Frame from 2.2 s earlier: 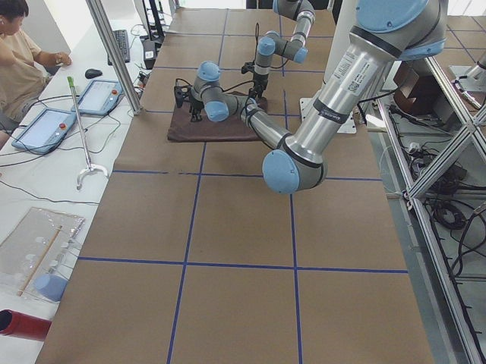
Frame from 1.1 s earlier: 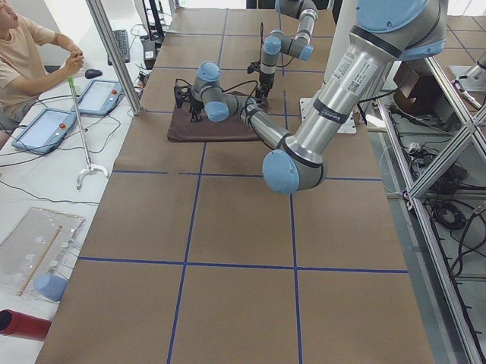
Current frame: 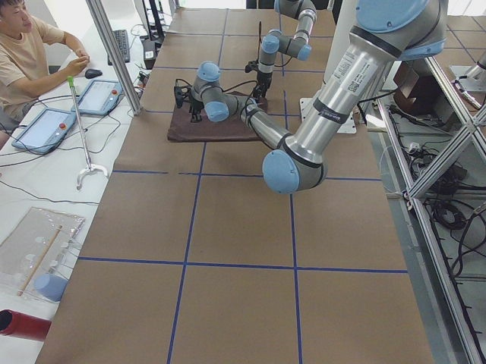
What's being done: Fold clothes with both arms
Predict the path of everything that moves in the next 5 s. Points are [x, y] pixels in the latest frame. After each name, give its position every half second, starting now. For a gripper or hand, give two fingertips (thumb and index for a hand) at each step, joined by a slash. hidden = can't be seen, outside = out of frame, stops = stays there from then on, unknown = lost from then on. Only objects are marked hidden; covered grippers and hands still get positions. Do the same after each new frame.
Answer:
robot's left gripper: [192, 122]/[191, 113] [192, 122]/[191, 113] [192, 122]/[191, 113] [193, 122]/[191, 113] [192, 122]/[191, 113] [193, 122]/[192, 113] [211, 124]/[209, 115] [240, 136]/[237, 127] [256, 138]/[252, 130] [264, 139]/[259, 131] [268, 143]/[263, 135]

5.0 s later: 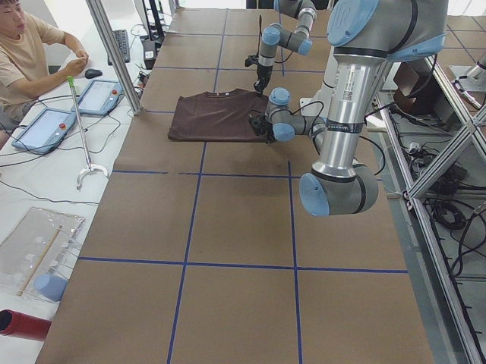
dark brown shirt: [219, 117] [219, 117] [220, 116] [231, 112] [234, 111] [230, 111] [226, 112] stops
hand on the left: [80, 59]/[87, 60] [80, 59]/[87, 60] [79, 58]/[85, 58] [80, 58]/[86, 58] [81, 56]/[87, 56] [81, 56]/[88, 55] [79, 56]/[86, 56] [77, 56]/[84, 56] stops
robot's left gripper: [267, 143]/[263, 135] [269, 142]/[265, 135] [268, 135]/[268, 135] [275, 122]/[275, 122] [276, 102]/[276, 102] [246, 99]/[246, 98] [218, 112]/[217, 112] [183, 132]/[181, 123] [184, 136]/[183, 119] [171, 167]/[179, 149] [160, 213]/[174, 193]
robot's right gripper: [260, 97]/[260, 97] [260, 97]/[260, 97] [260, 97]/[260, 96] [267, 88]/[268, 87] [266, 74]/[266, 74] [242, 74]/[243, 74] [219, 85]/[220, 85] [190, 84]/[199, 81] [187, 74]/[198, 70] [195, 50]/[201, 45] [206, 31]/[209, 26]

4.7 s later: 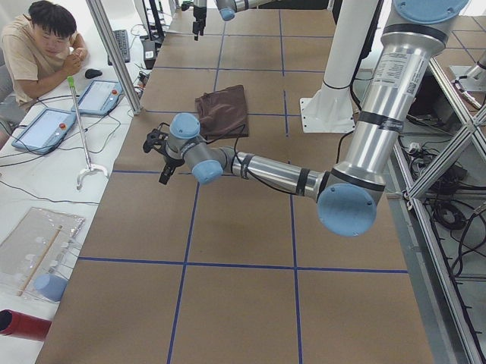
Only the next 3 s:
robot's left gripper: [164, 183]/[175, 164] [161, 228]/[175, 206] [175, 250]/[189, 226] [181, 257]/[193, 232] [186, 261]/[196, 236] [190, 261]/[199, 235] [192, 258]/[201, 232]
robot's right gripper: [198, 41]/[202, 36] [212, 28]/[214, 22] [218, 24]/[219, 18] [222, 24]/[223, 17] [225, 24]/[226, 18] [227, 21]/[228, 16] [230, 16]/[230, 10]

